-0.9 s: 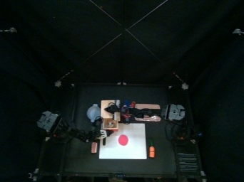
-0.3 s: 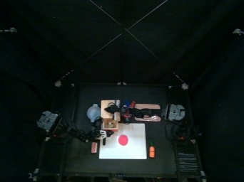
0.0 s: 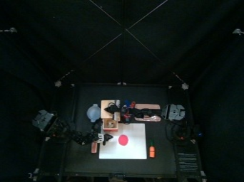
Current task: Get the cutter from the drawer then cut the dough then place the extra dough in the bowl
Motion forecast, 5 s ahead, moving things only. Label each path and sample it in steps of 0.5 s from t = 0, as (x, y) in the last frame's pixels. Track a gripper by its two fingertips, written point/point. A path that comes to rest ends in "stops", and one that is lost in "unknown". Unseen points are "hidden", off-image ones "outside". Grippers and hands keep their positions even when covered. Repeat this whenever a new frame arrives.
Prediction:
left gripper: (113, 136)/(113, 138) (109, 137)/(109, 139) (99, 130)/(98, 138) (98, 130)/(97, 138) (98, 129)/(97, 138) (97, 128)/(97, 138) (97, 128)/(97, 139) (98, 128)/(97, 139) (98, 127)/(98, 138) (99, 126)/(98, 137) (99, 125)/(99, 136)
right gripper: (104, 109)/(104, 110) (104, 109)/(104, 111) (104, 118)/(104, 120) (106, 119)/(106, 122) (108, 120)/(108, 125) (109, 121)/(109, 126) (110, 121)/(109, 127) (110, 122)/(110, 127) (109, 123)/(109, 126) (111, 123)/(111, 125) (116, 122)/(115, 124)

